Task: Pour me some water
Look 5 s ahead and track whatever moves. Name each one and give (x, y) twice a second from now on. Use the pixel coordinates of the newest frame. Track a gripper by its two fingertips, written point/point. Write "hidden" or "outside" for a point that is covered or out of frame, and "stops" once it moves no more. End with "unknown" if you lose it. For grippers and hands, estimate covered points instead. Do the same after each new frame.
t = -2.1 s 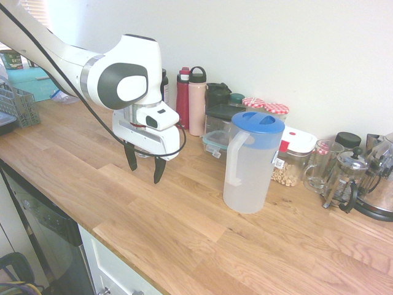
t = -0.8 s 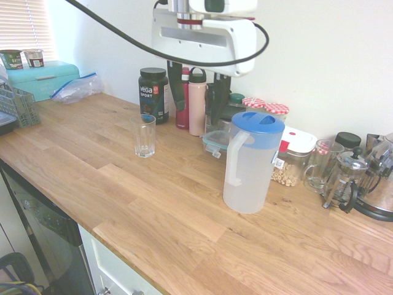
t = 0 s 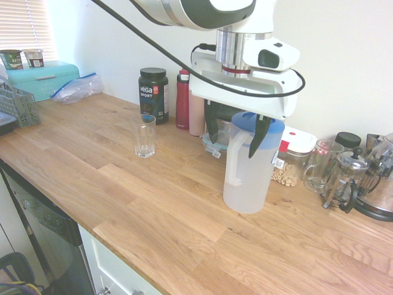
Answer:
translucent pitcher with blue lid: (251, 162) (251, 162) (251, 162) (248, 158) (247, 155) (209, 127) (157, 123) (155, 124) stops
gripper: (247, 151)/(214, 139) (255, 162)/(223, 150) (243, 157)/(227, 152) (235, 154)/(230, 153) (232, 147)/(229, 146) (196, 118)/(193, 117) (156, 112)/(153, 112) (154, 103)/(151, 104) (152, 100)/(149, 101) (148, 100)/(146, 101) (146, 97)/(143, 98)

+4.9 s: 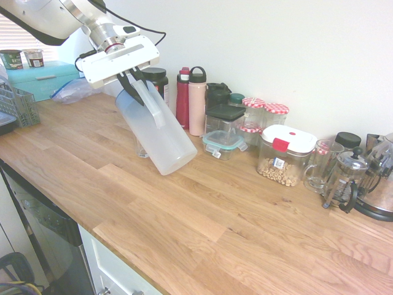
translucent pitcher with blue lid: (156, 127) (158, 126) (160, 124) (158, 123) (173, 120) (192, 121) (212, 137) (226, 151) (233, 163) (237, 163) (238, 163)
gripper: (145, 97)/(143, 98) (147, 95)/(144, 96) (147, 92)/(144, 94) (147, 93)/(144, 94) (156, 83)/(153, 84) (186, 111)/(182, 111) (200, 131)/(197, 131) (209, 149)/(206, 148) (219, 157)/(216, 156) (230, 158)/(227, 157) (233, 160)/(229, 159)

